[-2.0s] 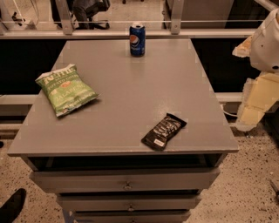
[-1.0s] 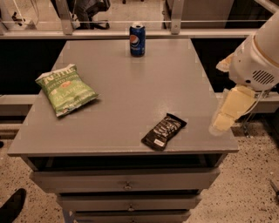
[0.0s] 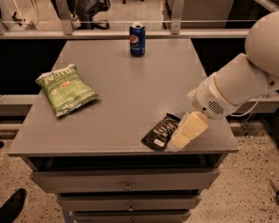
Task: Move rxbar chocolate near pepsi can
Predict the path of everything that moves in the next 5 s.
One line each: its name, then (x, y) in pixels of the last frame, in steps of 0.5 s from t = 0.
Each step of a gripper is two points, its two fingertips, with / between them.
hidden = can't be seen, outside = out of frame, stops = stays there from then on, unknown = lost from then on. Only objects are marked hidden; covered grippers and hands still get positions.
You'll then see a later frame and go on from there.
black rxbar chocolate bar: (164, 132) (164, 132) (164, 130) (164, 127) (163, 127) (171, 108) (174, 101) stops
robot gripper with yellow fingers: (172, 149)/(189, 95) (163, 150)/(182, 104) (158, 145)/(175, 111) (157, 138)/(168, 117) (158, 135)/(164, 123) (187, 100)/(189, 95) (196, 88)/(197, 85) (195, 86)/(195, 83) (186, 81)/(186, 78) (187, 94)/(184, 69) (188, 107)/(181, 61)

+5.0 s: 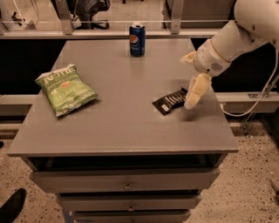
black rxbar chocolate bar: (174, 101) (174, 101) (173, 102) (172, 101) (172, 96) (186, 78) (187, 68) (182, 68) (168, 67) (159, 61) (157, 58)
robot gripper with yellow fingers: (188, 107)/(181, 61) (189, 112)/(180, 71) (185, 110)/(179, 83) (181, 106)/(178, 89) (179, 100)/(177, 86) (193, 83)/(194, 70) (193, 73)/(197, 60) (188, 73)/(192, 61) (172, 72)/(177, 62) (162, 67)/(167, 58) (160, 64)/(165, 55)

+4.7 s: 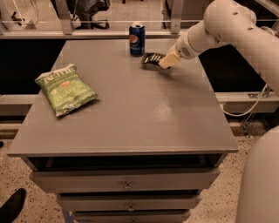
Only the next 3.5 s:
black rxbar chocolate bar: (157, 60) (157, 58) stops
robot gripper with yellow fingers: (160, 65)/(165, 57) (160, 63)/(164, 54) (160, 59)/(164, 51) (158, 57)/(163, 49) (151, 65)/(165, 44) (161, 62)/(178, 36) (190, 58)/(211, 28) (215, 55)/(240, 22)

